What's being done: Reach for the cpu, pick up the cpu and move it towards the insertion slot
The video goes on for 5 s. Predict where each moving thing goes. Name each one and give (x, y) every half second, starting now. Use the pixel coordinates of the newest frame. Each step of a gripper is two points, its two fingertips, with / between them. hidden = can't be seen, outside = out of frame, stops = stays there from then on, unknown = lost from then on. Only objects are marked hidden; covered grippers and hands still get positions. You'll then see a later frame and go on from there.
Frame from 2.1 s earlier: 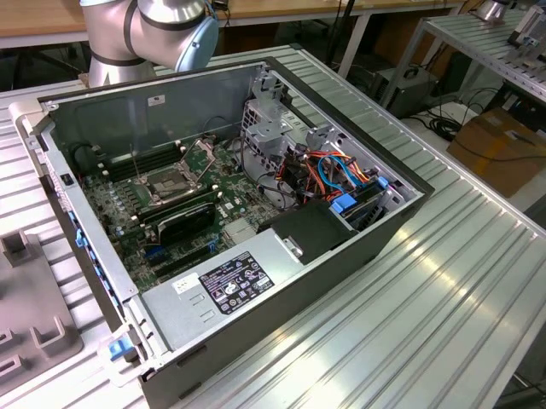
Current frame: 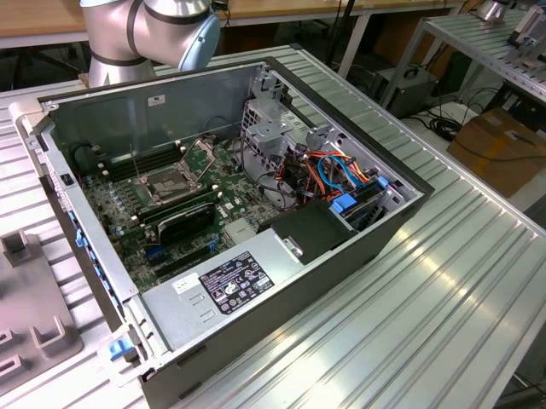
square silver CPU chip: hidden hidden hidden hidden hidden hidden hidden (70, 129) (81, 124) (100, 116) (119, 108)
black Robotiq gripper: outside outside outside outside (0, 169)/(2, 153) (13, 161)/(30, 145) (27, 153)/(59, 138) (40, 145)/(87, 131) (57, 136)/(109, 123) (77, 128)/(125, 115) (96, 120)/(141, 108)

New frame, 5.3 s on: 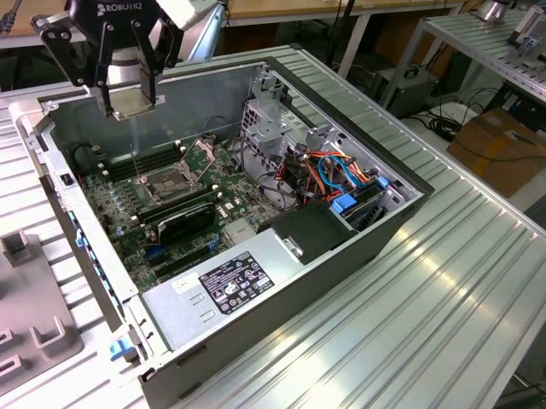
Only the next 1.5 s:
square silver CPU chip: (131, 103) (150, 94) (160, 91) (163, 90)
black Robotiq gripper: (108, 115)/(151, 103) (129, 105)/(168, 95) (141, 101)/(178, 91) (144, 100)/(181, 90)

